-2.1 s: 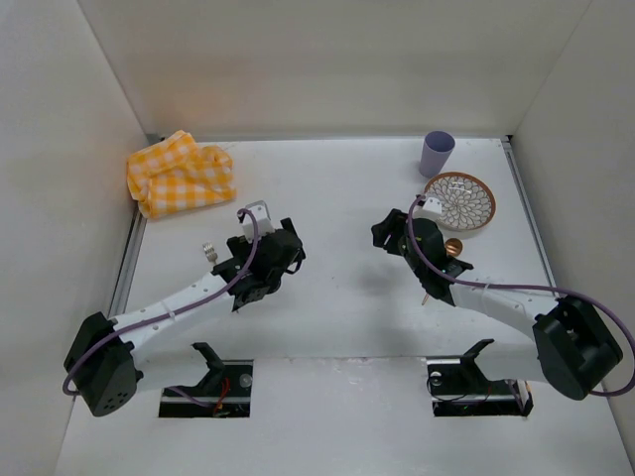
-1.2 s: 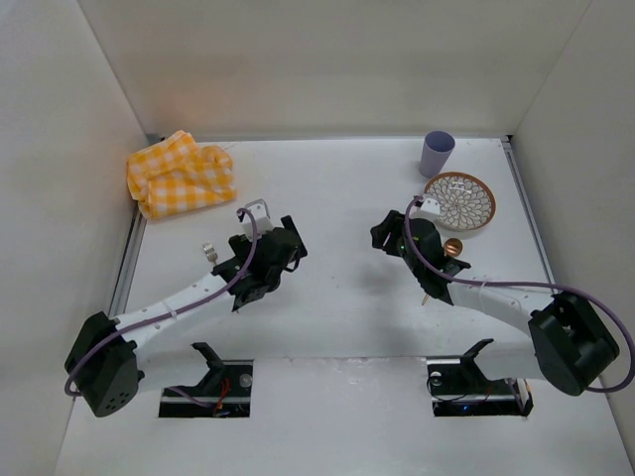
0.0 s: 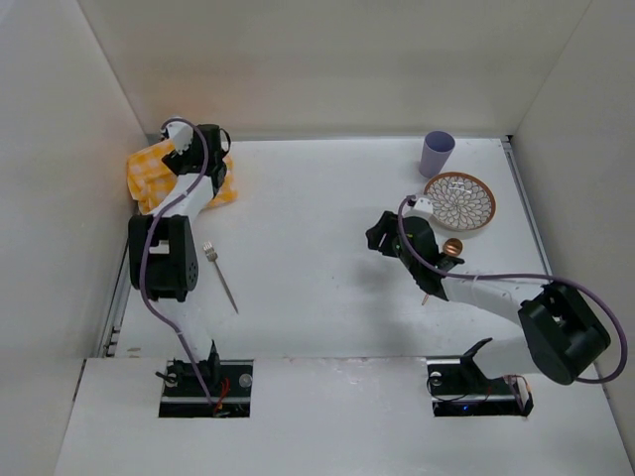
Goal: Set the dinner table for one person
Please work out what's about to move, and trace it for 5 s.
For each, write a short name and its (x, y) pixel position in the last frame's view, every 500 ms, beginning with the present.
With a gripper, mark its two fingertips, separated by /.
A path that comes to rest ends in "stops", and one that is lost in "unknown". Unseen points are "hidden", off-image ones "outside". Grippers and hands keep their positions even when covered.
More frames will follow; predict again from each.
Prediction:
yellow checkered cloth: (181, 176) (182, 176) (249, 183) (307, 199) (309, 199) (308, 199) (310, 201) (322, 213) (334, 229) (325, 224) (308, 213)
robot's left gripper: (187, 172)/(208, 153) (214, 178)/(219, 175) (319, 186)/(322, 185) (304, 247)/(326, 248) (255, 239)/(282, 224) (264, 229)/(292, 213) (273, 222)/(278, 219) (266, 242)/(284, 232) (266, 265)/(289, 257) (269, 260)/(287, 253) (272, 242)/(274, 240)
robot's right gripper: (368, 231)/(385, 234) (365, 233)/(382, 237) (367, 232)/(384, 235) (376, 223)/(396, 228) (353, 219)/(377, 222) (346, 200)/(368, 207) (349, 192)/(351, 193) (373, 222)/(373, 222) (386, 244)/(386, 244) (377, 238)/(377, 238) (353, 202)/(353, 202)

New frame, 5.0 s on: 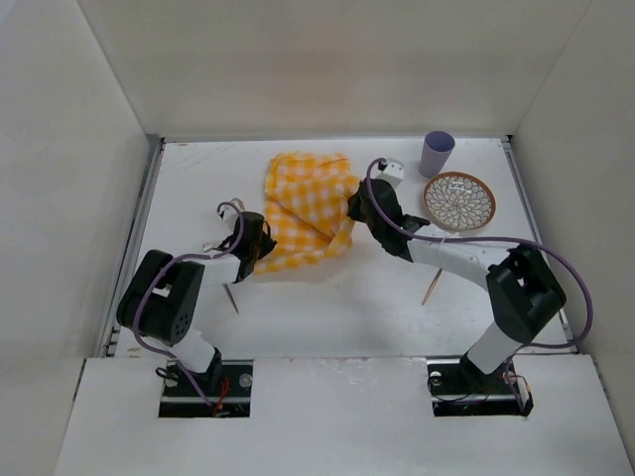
yellow checkered cloth: (308, 212) (329, 206) (335, 224) (330, 229) (318, 225) (315, 227) (320, 233) stops
robot's left gripper: (268, 241)/(271, 239) (261, 234)/(263, 232) (234, 239)/(239, 236) (281, 265)/(296, 261) (265, 272)/(277, 267) (257, 275)/(269, 268) (255, 282)/(268, 276) (286, 242)/(292, 241) (281, 244)/(290, 242) stops
robot's right gripper: (352, 199)/(352, 199) (394, 256)/(394, 256) (390, 275)/(403, 280) (394, 268)/(398, 269) (361, 271)/(365, 271) (357, 271)/(361, 272) (369, 281)/(375, 283) (442, 212)/(444, 214) (403, 243)/(403, 243) (403, 287)/(405, 288) (462, 222)/(475, 238)

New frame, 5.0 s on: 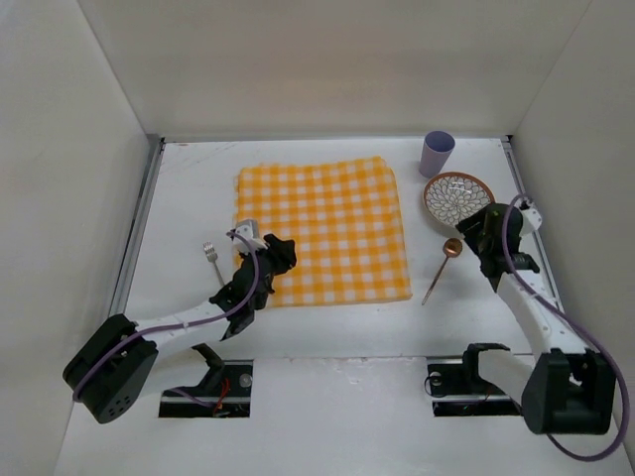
patterned plate: (459, 201) (459, 201) (461, 199) (453, 200) (359, 211) (318, 223) (312, 226) (310, 235) stops
purple cup: (437, 154) (437, 154) (436, 154) (436, 153) (436, 153) (436, 153) (436, 153) (436, 153) (436, 153) (436, 153) (425, 143)
robot's left gripper: (278, 244)/(292, 240) (287, 238)/(304, 237) (296, 240)/(314, 240) (297, 242)/(316, 243) (272, 231)/(292, 227) (263, 239)/(284, 233) (264, 241)/(286, 235) (264, 241)/(286, 235) (269, 245)/(291, 240) stops
robot's right gripper: (462, 222)/(475, 238) (473, 220)/(482, 236) (471, 219)/(472, 220) (483, 217)/(484, 217) (367, 228)/(368, 228) (343, 229)/(344, 229) (337, 236)/(337, 236) (334, 236)/(344, 244) (433, 177)/(433, 177) (455, 141)/(467, 149) (454, 159)/(454, 159)

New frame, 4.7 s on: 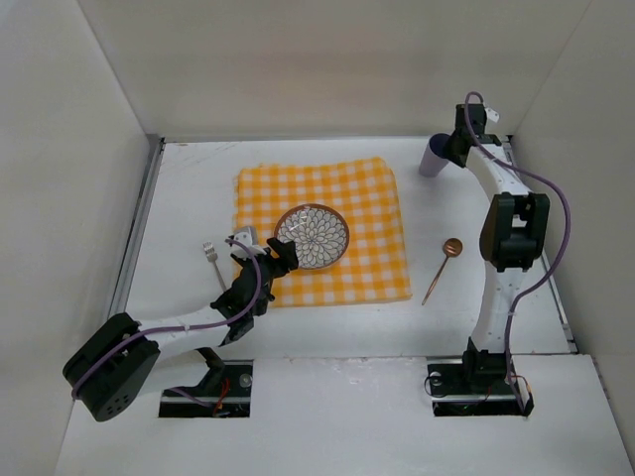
purple cup: (437, 155) (417, 135) (368, 162) (359, 169) (365, 171) stops
copper spoon: (443, 269) (443, 269) (443, 269) (443, 269) (443, 269) (443, 269) (443, 269) (443, 269) (443, 269) (441, 265) (394, 236)
robot's left gripper: (269, 247)/(292, 241) (271, 248)/(293, 242) (273, 246)/(295, 241) (273, 247)/(296, 241) (274, 248)/(296, 243) (274, 248)/(296, 243) (276, 248)/(296, 243) stops
robot's right gripper: (450, 155)/(456, 159) (447, 142)/(448, 142) (374, 158)/(374, 158) (376, 165)/(376, 166) (381, 166)/(382, 166) (377, 164)/(392, 166) (428, 179)/(428, 179) (444, 257)/(448, 260) (438, 266)/(444, 268) (441, 264)/(441, 264) (393, 231)/(393, 231)

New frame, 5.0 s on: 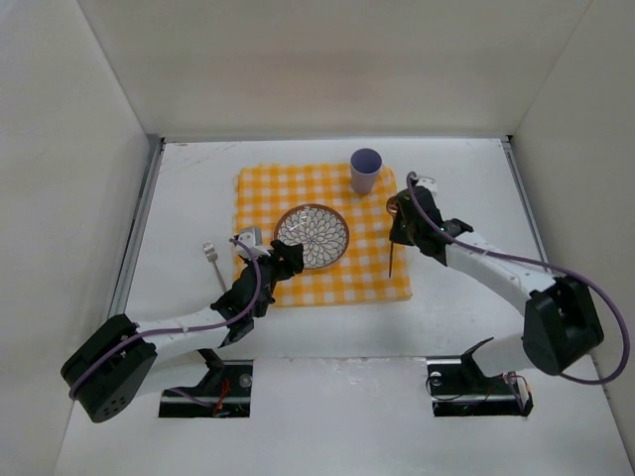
copper spoon: (393, 235) (368, 244) (367, 249) stops
silver fork: (220, 277) (220, 277) (220, 277) (220, 277) (220, 277) (220, 278) (219, 277) (226, 258) (252, 252) (265, 256) (264, 259)
robot's left gripper: (281, 248)/(300, 244) (280, 249)/(300, 245) (280, 249)/(299, 245) (279, 247)/(297, 243) (237, 244)/(247, 238) (217, 277)/(228, 270) (218, 280)/(223, 276) (217, 260)/(221, 258) (263, 249)/(267, 248) (264, 256)/(268, 255) (263, 258)/(267, 258)
robot's right gripper: (393, 231)/(393, 231) (368, 242)/(368, 242) (368, 247)/(368, 247) (362, 231)/(376, 231) (368, 230)/(368, 230) (373, 230)/(375, 231) (372, 228)/(375, 229) (376, 227)/(386, 230) stops

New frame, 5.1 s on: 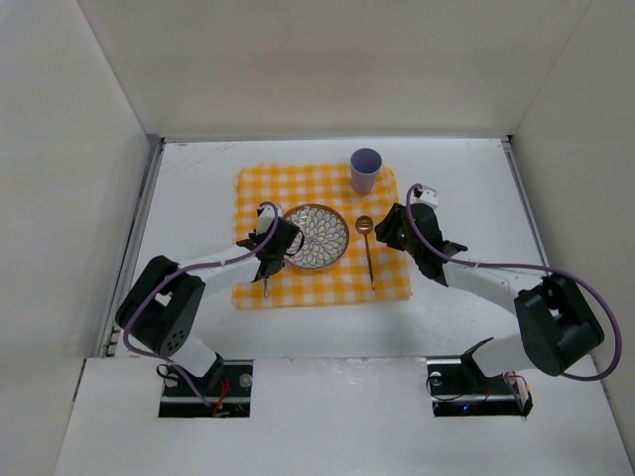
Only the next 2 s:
robot's left gripper: (263, 258)/(267, 258) (252, 244)/(269, 243) (218, 253)/(252, 236) (191, 279)/(216, 251) (195, 284)/(220, 256)
robot's right gripper: (377, 227)/(387, 230) (377, 227)/(387, 230) (416, 219)/(424, 225) (416, 222)/(425, 232) (414, 224)/(423, 234)

